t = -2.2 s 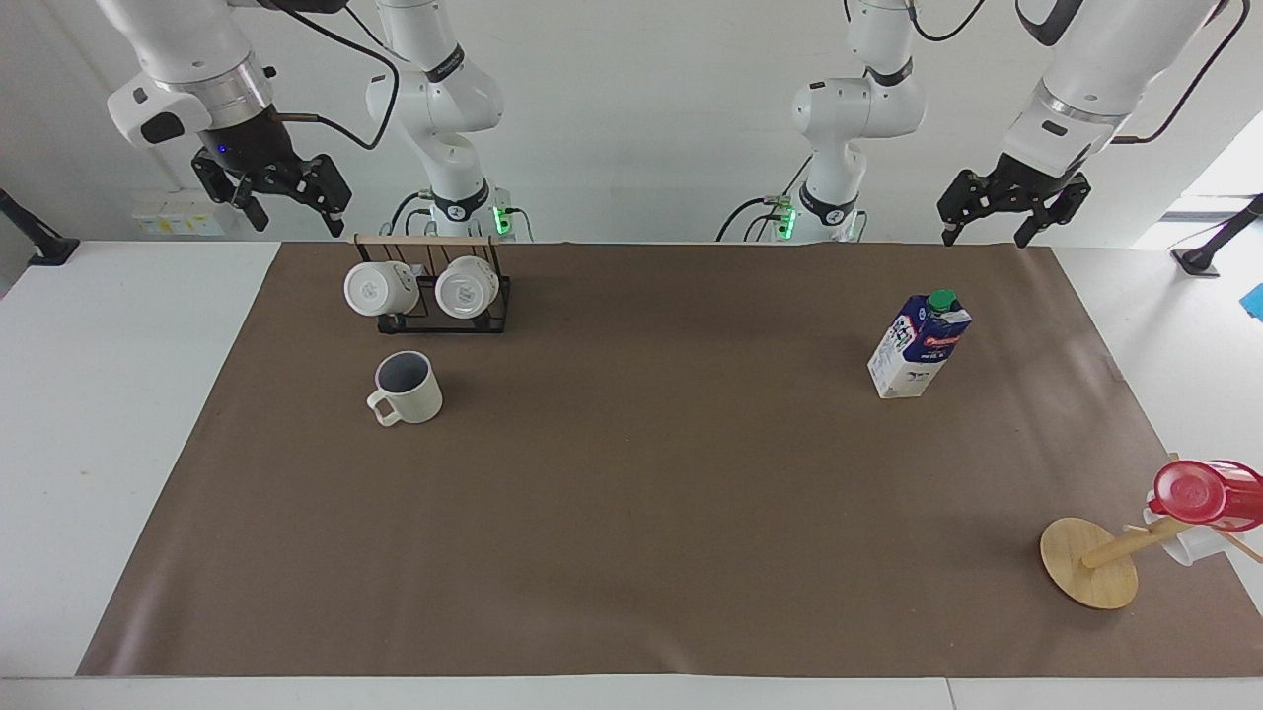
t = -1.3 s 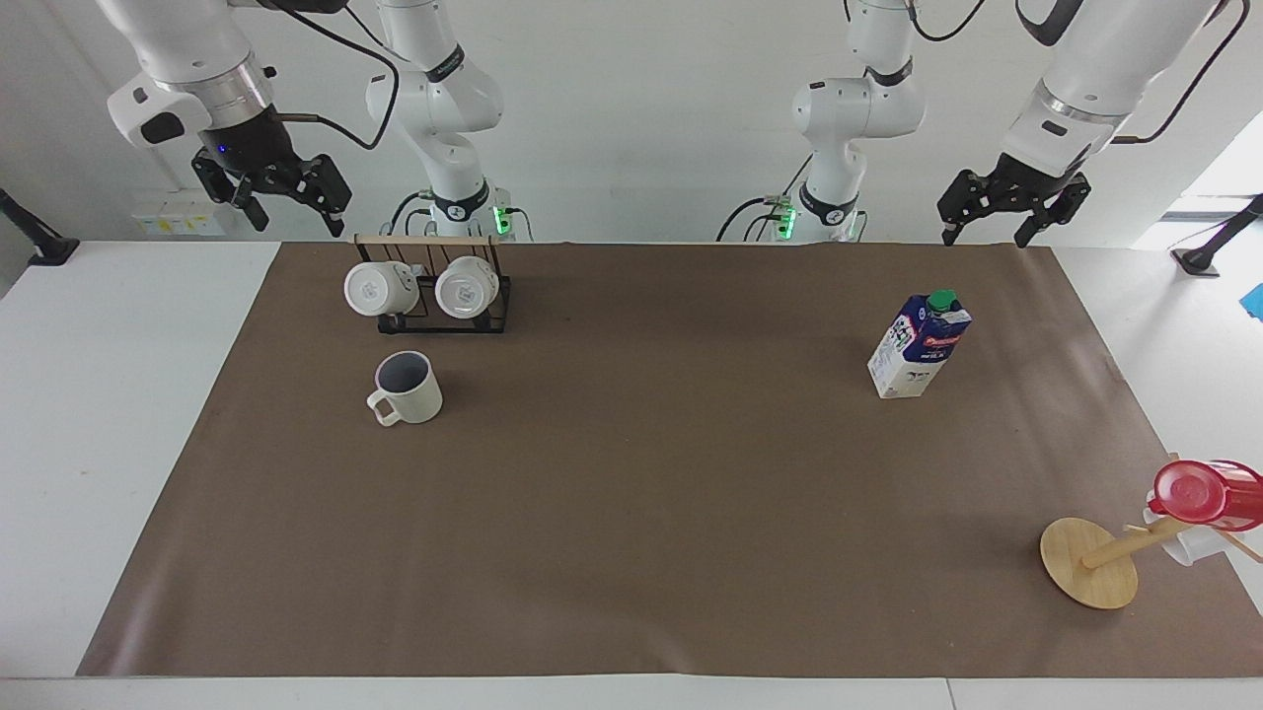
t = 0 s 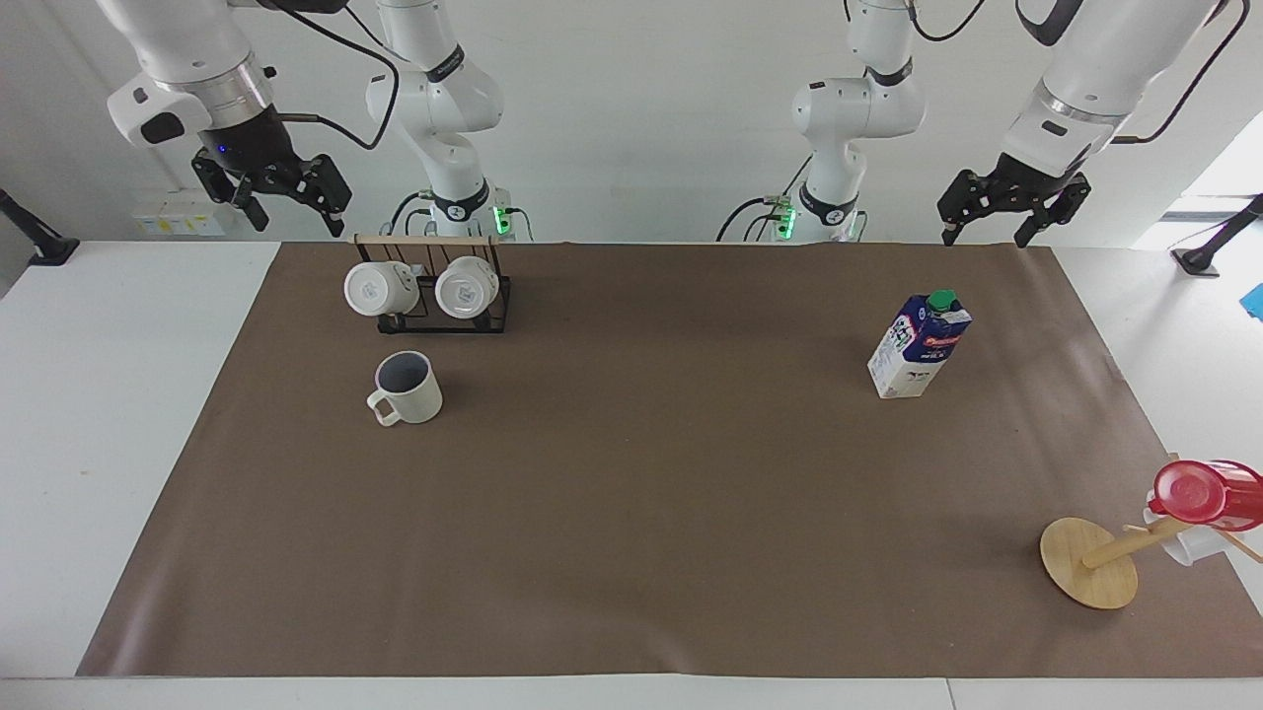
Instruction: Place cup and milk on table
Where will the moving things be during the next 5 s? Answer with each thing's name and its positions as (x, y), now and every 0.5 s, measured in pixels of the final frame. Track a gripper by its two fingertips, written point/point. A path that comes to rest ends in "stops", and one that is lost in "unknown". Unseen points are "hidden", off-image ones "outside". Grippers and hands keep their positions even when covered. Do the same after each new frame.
robot's right gripper: (265, 226)/(335, 232) (265, 226)/(335, 232) (265, 226)/(335, 232) (265, 226)/(335, 232) (265, 226)/(335, 232) (265, 226)/(335, 232) (265, 226)/(335, 232) (265, 225)/(335, 231) (269, 225)/(338, 231) (282, 237)/(351, 244) (322, 278)/(389, 283)

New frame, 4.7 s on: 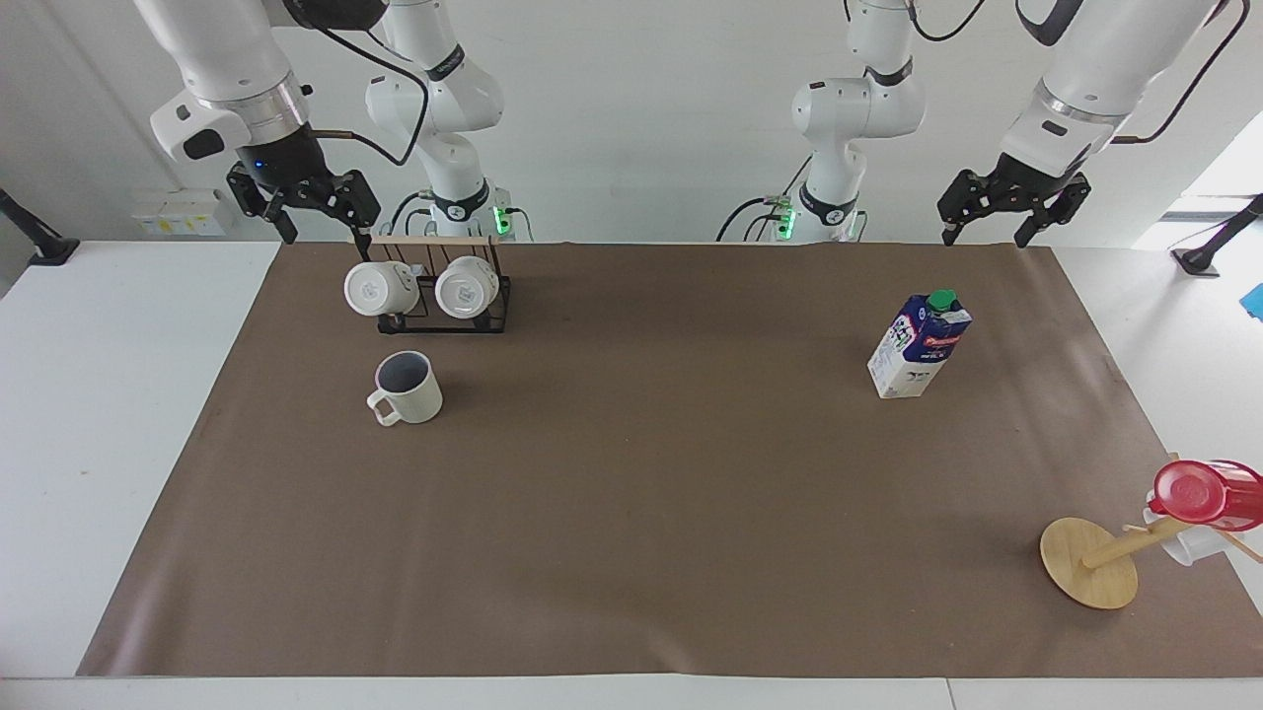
white mug with dark interior: (405, 389) (405, 389) (405, 389) (405, 389) (405, 389) (405, 390) (402, 399) (399, 399) (410, 391) (463, 378) (527, 368)
robot's right gripper: (295, 239)/(363, 246) (353, 306)/(419, 309) (388, 359)/(447, 360) (398, 380)/(453, 382) (398, 392)/(452, 395) (406, 400)/(447, 402) (422, 403)/(426, 404) (423, 405)/(427, 405) (420, 382)/(425, 382) (488, 374)/(492, 375) (558, 368)/(562, 369)

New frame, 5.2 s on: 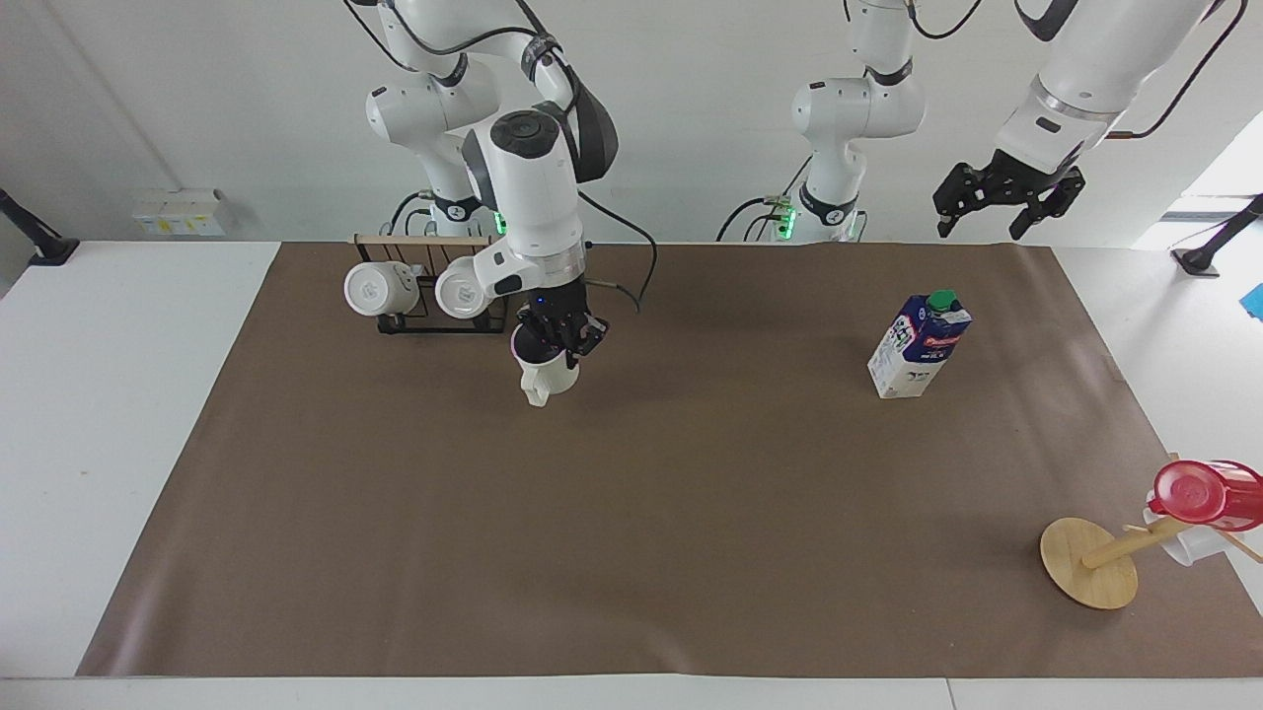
white mug with dark interior: (545, 363) (606, 363) (624, 377) stops
robot's left gripper: (946, 233)/(1013, 234) (940, 232)/(1007, 233) (932, 231)/(998, 232) (928, 240)/(993, 241) (930, 266)/(993, 266) (927, 285)/(987, 284) (923, 297)/(982, 296) (912, 309)/(969, 308) (908, 310)/(964, 309) stops
robot's right gripper: (568, 365)/(572, 366) (629, 370)/(632, 371) (644, 384)/(647, 386) (644, 387)/(648, 388) (641, 387)/(644, 388) (621, 380)/(657, 394) (605, 363)/(659, 378) (529, 311)/(590, 323) (409, 290)/(475, 298) (328, 285)/(393, 295) (300, 251)/(368, 259)

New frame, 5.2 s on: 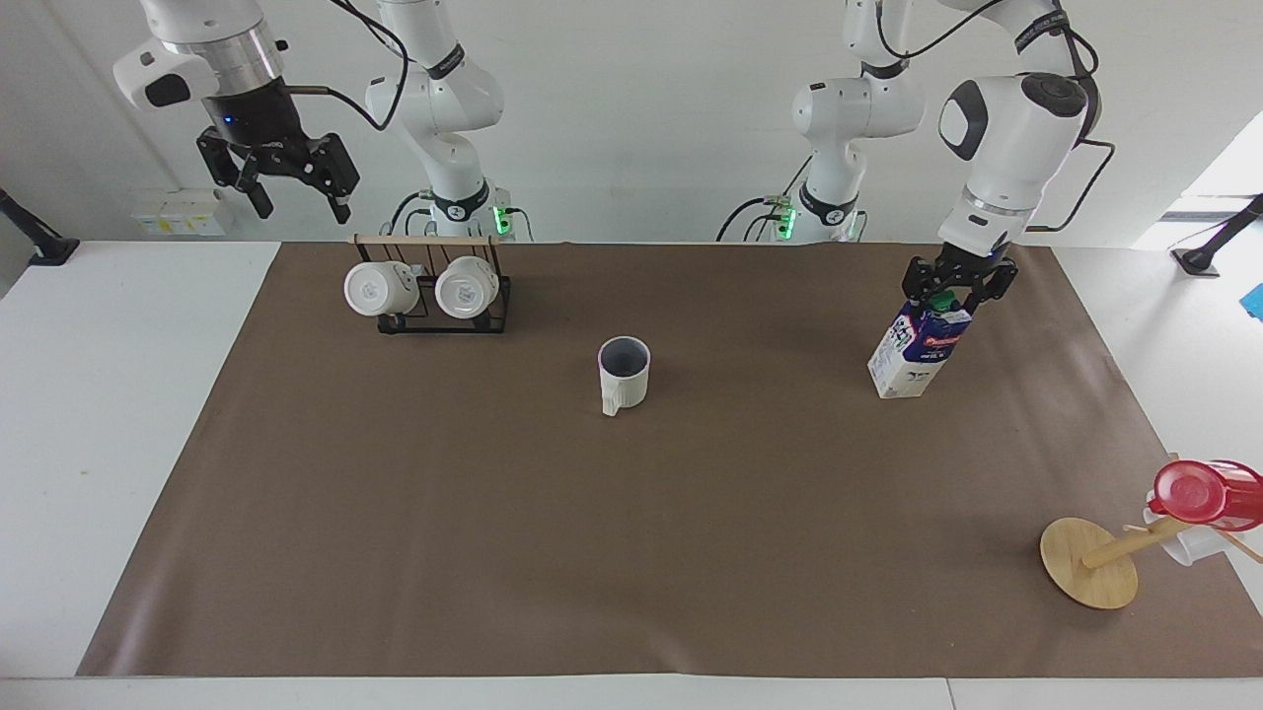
blue and white milk carton: (918, 347) (918, 347) (920, 347) (921, 347) (907, 343) (847, 342) (766, 349) (718, 360) (717, 368) stops
robot's left gripper: (917, 317)/(965, 316) (921, 318)/(965, 317) (922, 319)/(959, 319) (925, 319)/(959, 319) (929, 313)/(958, 313) (849, 304)/(875, 303) (765, 318)/(792, 316) (712, 336)/(738, 332) (715, 345)/(740, 341) stops

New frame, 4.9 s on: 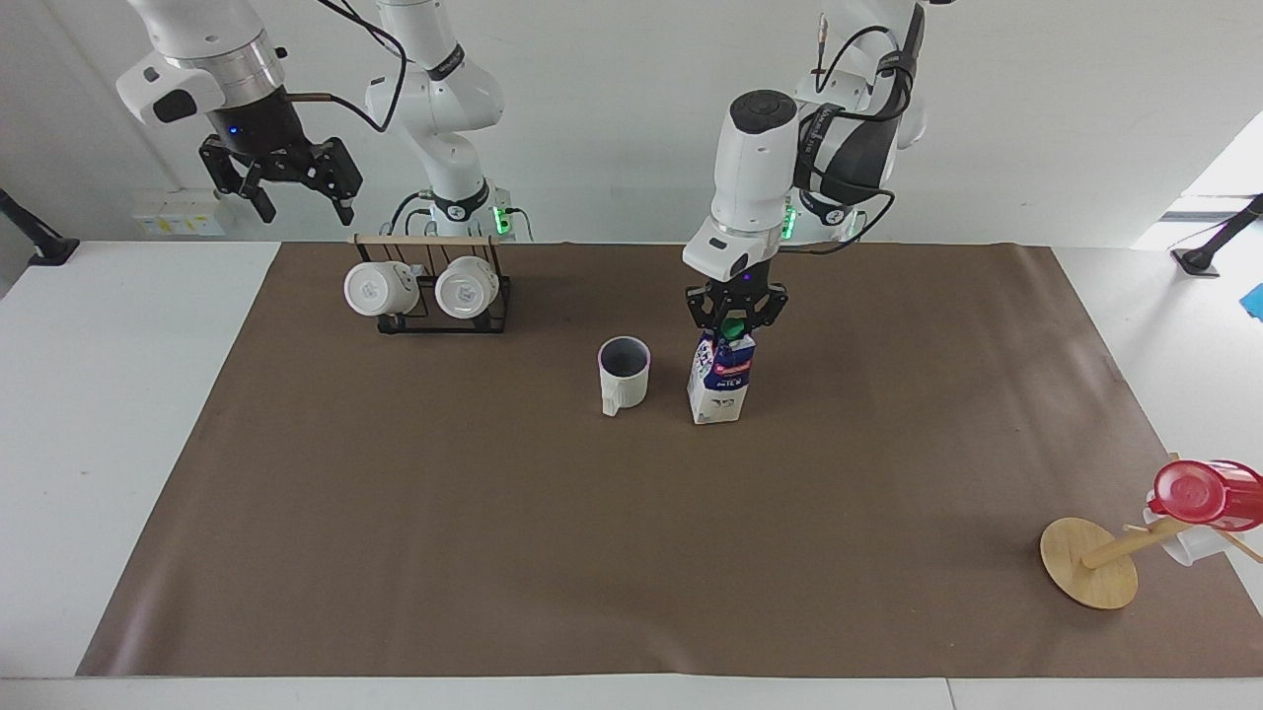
robot's left gripper: (716, 346)/(742, 345) (715, 346)/(747, 345) (703, 338)/(762, 336) (751, 304)/(813, 297) (862, 280)/(925, 274) (928, 276)/(991, 267) (925, 270)/(991, 266) (924, 268)/(991, 266) (943, 267)/(1009, 264) stops

